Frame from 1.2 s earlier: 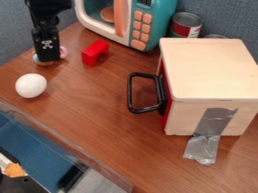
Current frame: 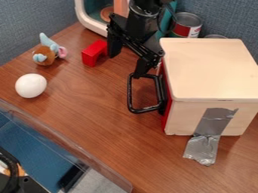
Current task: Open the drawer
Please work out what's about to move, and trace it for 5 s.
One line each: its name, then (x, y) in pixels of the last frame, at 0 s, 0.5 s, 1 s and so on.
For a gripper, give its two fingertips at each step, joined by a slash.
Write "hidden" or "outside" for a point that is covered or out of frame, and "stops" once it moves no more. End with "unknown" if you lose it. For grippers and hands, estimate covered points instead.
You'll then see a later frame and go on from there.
red-fronted wooden drawer with black handle: (195, 93) (195, 93) (195, 93) (195, 93) (195, 93) (195, 93) (195, 93) (180, 91) (160, 90) (152, 90) (148, 91)
black robot gripper: (112, 57)/(136, 78) (111, 68)/(140, 83) (108, 75)/(139, 87) (102, 82)/(132, 92) (105, 85)/(135, 94) (110, 88)/(139, 95) (116, 95)/(137, 101) (105, 95)/(118, 99) (84, 89)/(97, 94) (76, 89)/(88, 93) (71, 90)/(83, 94)

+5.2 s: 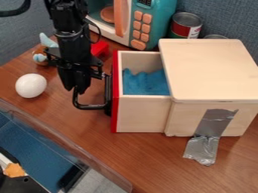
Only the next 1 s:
red-fronted wooden drawer with black handle: (146, 91) (141, 92) (139, 93)
black robot gripper: (69, 91)/(81, 94) (65, 92)/(76, 96) (55, 85)/(77, 98)

